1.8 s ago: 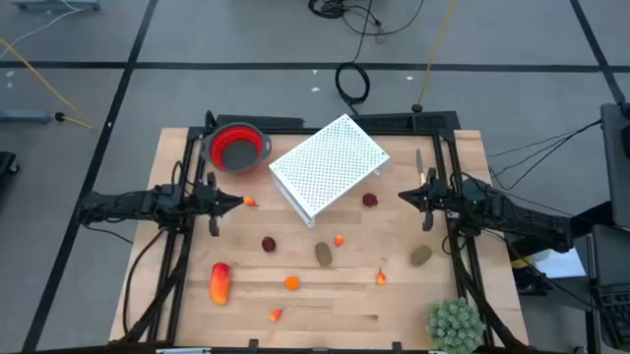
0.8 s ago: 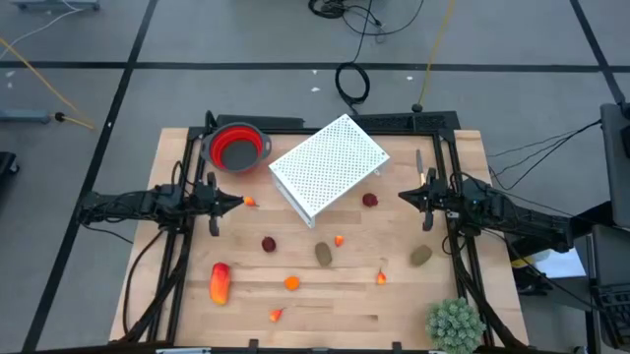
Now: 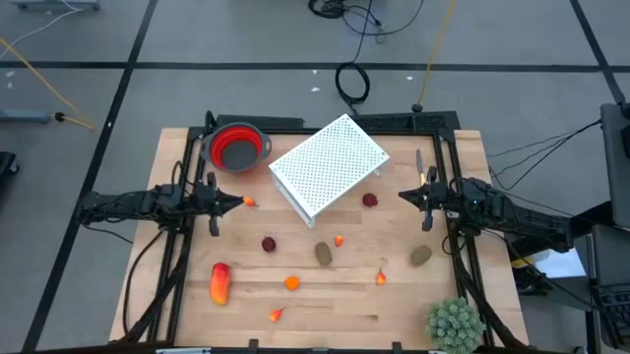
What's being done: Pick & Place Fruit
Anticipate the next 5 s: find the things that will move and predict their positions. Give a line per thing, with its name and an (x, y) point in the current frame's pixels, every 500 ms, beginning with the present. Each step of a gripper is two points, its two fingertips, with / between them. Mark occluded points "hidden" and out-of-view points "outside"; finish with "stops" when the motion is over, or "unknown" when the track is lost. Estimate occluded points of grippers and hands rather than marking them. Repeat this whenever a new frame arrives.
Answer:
robot's left gripper: (244, 200)/(244, 201) (244, 200)/(244, 201) (231, 168)/(231, 169) (234, 147)/(235, 148) (243, 124)/(245, 124) (231, 141)/(232, 141) (223, 136)/(224, 137) (226, 124)/(227, 124) (230, 114)/(236, 115) (217, 124)/(230, 123) (220, 127)/(232, 129)

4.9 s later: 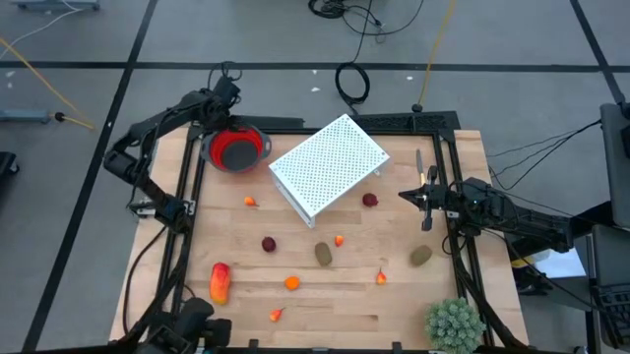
red and gray colander: (236, 148) (236, 148) (237, 148) (238, 148) (241, 147) (248, 141) (246, 135) (247, 137) (243, 138) (242, 115) (258, 108)
robot's left gripper: (220, 126)/(232, 128) (219, 127)/(231, 130) (217, 120)/(230, 123) (219, 127)/(231, 130) (225, 135)/(228, 136) (226, 137)/(227, 137) (223, 123)/(224, 123) (223, 126)/(223, 126) (225, 130)/(225, 130) (215, 109)/(215, 109) (229, 83)/(229, 83)

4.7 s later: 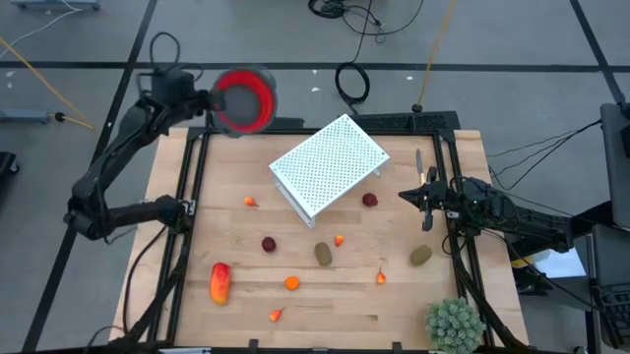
red and gray colander: (243, 100) (268, 114) (291, 130) (303, 147) (318, 156) (326, 164) (316, 167) (308, 170) stops
robot's left gripper: (215, 93)/(215, 93) (240, 89)/(240, 89) (260, 113)/(260, 113) (272, 129)/(272, 129) (282, 143)/(282, 143) (297, 152)/(297, 152) (284, 151)/(284, 151) (280, 154)/(280, 154) (281, 156)/(281, 156) stops

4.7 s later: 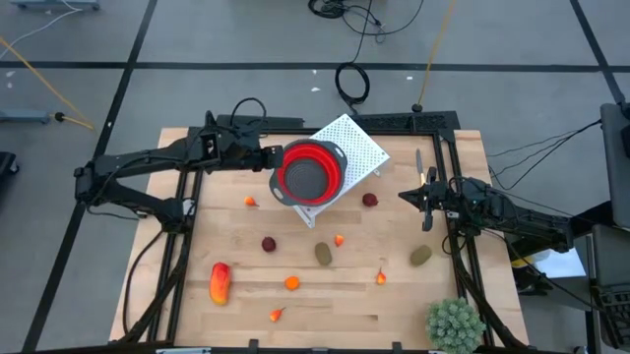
robot's left gripper: (281, 158)/(283, 157) (279, 157)/(284, 157) (269, 144)/(278, 144) (265, 158)/(268, 157) (264, 223)/(264, 223) (249, 284)/(249, 284) (215, 297)/(215, 297) (218, 295)/(219, 295) (218, 286)/(233, 287) (218, 283)/(239, 289) (208, 285)/(234, 290)

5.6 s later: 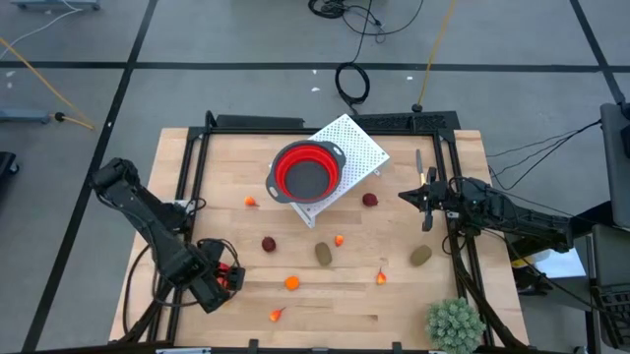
red-orange mango: (220, 283) (222, 283) (223, 283) (223, 283) (223, 281) (232, 268) (253, 243) (275, 218) (286, 195) (283, 175) (282, 170)
robot's left gripper: (208, 274)/(233, 279) (203, 282)/(229, 286) (201, 286)/(227, 288) (211, 289)/(231, 290) (212, 286)/(227, 287) (229, 272)/(242, 272) (271, 249)/(280, 250) (302, 216)/(305, 224) (305, 202)/(301, 216) (300, 175)/(297, 180) (292, 163)/(288, 159)

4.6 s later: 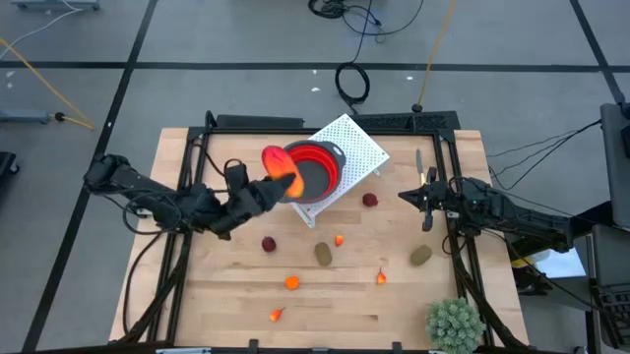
red-orange mango: (282, 171) (282, 169) (283, 170) (287, 175) (285, 163) (286, 147) (285, 140) (292, 138) (298, 137) (305, 140) (310, 156)
robot's left gripper: (298, 170)/(294, 172) (292, 162)/(288, 159) (300, 173)/(303, 182) (293, 166)/(305, 182) (287, 148)/(302, 163) (285, 131)/(300, 146) (283, 126)/(298, 139) (295, 132)/(308, 147) (293, 117)/(307, 129) (304, 145)/(316, 156) (304, 165)/(315, 176)

